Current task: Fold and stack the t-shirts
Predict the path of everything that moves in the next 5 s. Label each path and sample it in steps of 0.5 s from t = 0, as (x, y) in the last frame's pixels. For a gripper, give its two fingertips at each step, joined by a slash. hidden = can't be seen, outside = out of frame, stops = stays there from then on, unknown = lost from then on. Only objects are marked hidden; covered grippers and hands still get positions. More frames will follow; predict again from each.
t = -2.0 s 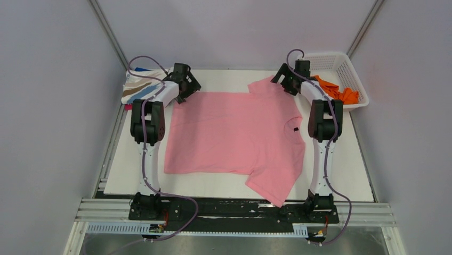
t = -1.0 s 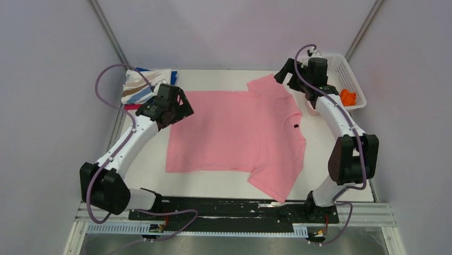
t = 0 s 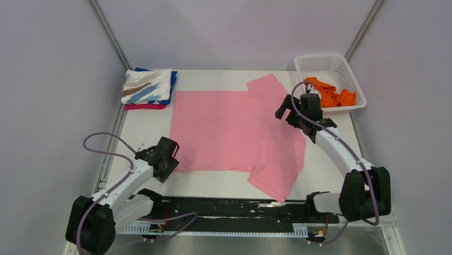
pink t-shirt: (242, 134) (242, 134) (242, 133) (242, 133) (242, 133) (241, 135) (240, 133) (239, 128) (238, 122) stops
robot's left gripper: (166, 176)/(174, 166) (170, 167)/(171, 167) (165, 164)/(165, 164) (167, 160)/(167, 160) (167, 161)/(167, 161) (165, 166)/(165, 166) (173, 163)/(173, 163) (172, 145)/(172, 145) (167, 135)/(167, 135) (167, 132)/(167, 132) (159, 132)/(171, 119)
robot's right gripper: (277, 113)/(295, 121) (277, 116)/(295, 125) (262, 139)/(282, 143) (260, 185)/(278, 186) (269, 194)/(280, 196) (275, 197)/(275, 197) (270, 181)/(271, 181) (270, 150)/(270, 150) (272, 130)/(272, 131) (274, 122)/(275, 123) (269, 106)/(279, 110)

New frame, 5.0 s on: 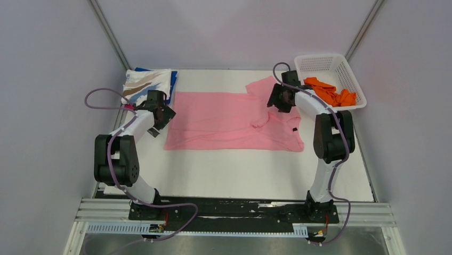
pink t-shirt: (237, 119) (237, 119) (237, 119) (237, 119) (237, 121) (241, 143) (242, 150) stops
robot's left gripper: (158, 132)/(170, 118) (169, 126)/(182, 113) (175, 134)/(189, 122) (177, 129)/(191, 118) (183, 132)/(197, 121) (183, 154)/(198, 143) (181, 163)/(196, 152) (170, 125)/(184, 113) (169, 120)/(181, 113) (171, 120)/(179, 115) (175, 123)/(181, 120)
robot's right gripper: (269, 106)/(279, 110) (258, 115)/(275, 121) (247, 111)/(263, 117) (254, 107)/(271, 114) (264, 128)/(281, 136) (270, 148)/(287, 158) (273, 154)/(290, 165) (274, 125)/(291, 134) (275, 127)/(293, 136) stops

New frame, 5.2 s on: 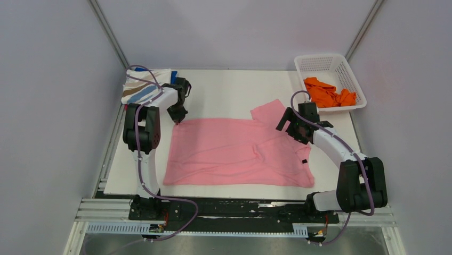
pink t-shirt: (242, 150) (242, 150) (242, 150) (242, 150) (242, 150) (242, 150) (241, 150) (241, 153) (241, 157) (240, 160) (239, 161)
robot's left gripper: (177, 123)/(178, 123) (178, 124)/(178, 124) (180, 125)/(180, 125) (180, 125)/(180, 125) (181, 125)/(181, 125) (180, 124)/(180, 124) (181, 124)/(181, 124) (181, 130)/(181, 130) (176, 137)/(176, 137) (173, 144)/(173, 144) (171, 144)/(171, 144)
robot's right gripper: (277, 128)/(295, 138) (276, 107)/(294, 115) (270, 92)/(283, 95) (269, 100)/(279, 101) (277, 103)/(280, 104) (278, 107)/(278, 107) (277, 105)/(277, 105) (280, 123)/(280, 123) (280, 142)/(280, 142) (282, 149)/(282, 149) (286, 148)/(287, 148)

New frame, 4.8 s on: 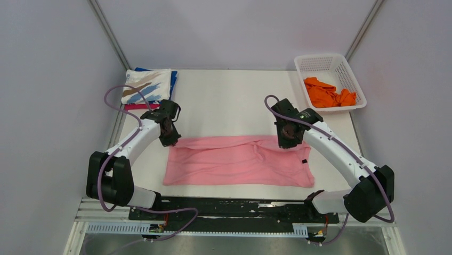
pink t-shirt: (239, 161) (239, 161) (239, 162) (239, 163) (239, 163) (239, 163) (238, 162) (236, 149) (238, 132) stops
robot's left gripper: (173, 144)/(173, 144) (173, 148)/(173, 148) (173, 146)/(173, 146) (170, 145)/(170, 145) (168, 151)/(170, 150) (158, 147)/(176, 137) (193, 155)/(209, 150) (196, 161)/(213, 156) (225, 161)/(240, 158) (226, 158)/(242, 158) (199, 166)/(217, 166)
robot's right gripper: (285, 147)/(286, 147) (291, 151)/(292, 151) (296, 152)/(296, 152) (296, 154)/(297, 154) (293, 169)/(294, 169) (277, 162)/(300, 168) (278, 163)/(294, 178) (275, 125)/(288, 140) (256, 80)/(268, 89) (247, 74)/(262, 77) (254, 116)/(270, 121)

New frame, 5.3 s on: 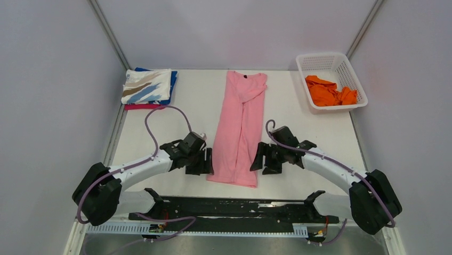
pink t-shirt: (239, 129) (239, 129) (239, 129) (241, 127) (241, 117) (242, 110) stops
robot's left gripper: (200, 174)/(214, 173) (208, 175)/(217, 174) (212, 178)/(212, 178) (217, 171)/(217, 171) (224, 134)/(224, 134) (224, 115)/(224, 115) (224, 111)/(224, 111) (217, 106)/(229, 100) (207, 117)/(222, 110) (207, 138)/(220, 134) (216, 136)/(220, 135)
robot's right gripper: (251, 169)/(262, 173) (251, 183)/(260, 187) (253, 184)/(255, 185) (252, 174)/(252, 175) (256, 139)/(256, 139) (258, 120)/(259, 120) (259, 114)/(260, 114) (257, 104)/(265, 112) (258, 110)/(271, 119) (252, 137)/(265, 143) (252, 136)/(262, 141)

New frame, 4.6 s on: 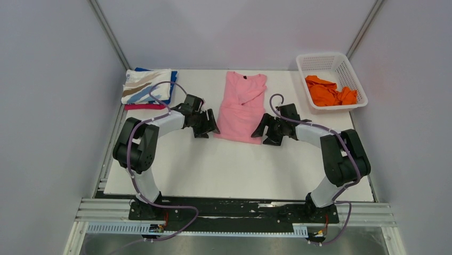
pink t-shirt: (242, 108) (242, 108) (241, 114) (236, 131) (233, 136) (233, 133) (234, 130) stops
robot's left gripper: (209, 137)/(220, 133) (218, 137)/(220, 137) (218, 138)/(218, 138) (206, 159)/(206, 159) (201, 150)/(201, 150) (206, 118)/(206, 118) (209, 107)/(209, 107) (215, 104)/(216, 103) (206, 97)/(222, 93) (223, 134)/(237, 133) (219, 139)/(234, 139)
robot's right gripper: (252, 136)/(264, 142) (252, 136)/(261, 142) (254, 142)/(257, 144) (255, 164)/(256, 164) (255, 158)/(255, 158) (260, 131)/(260, 131) (261, 117)/(261, 117) (261, 114)/(262, 114) (261, 103)/(272, 113) (242, 104)/(252, 112) (244, 98)/(253, 108)

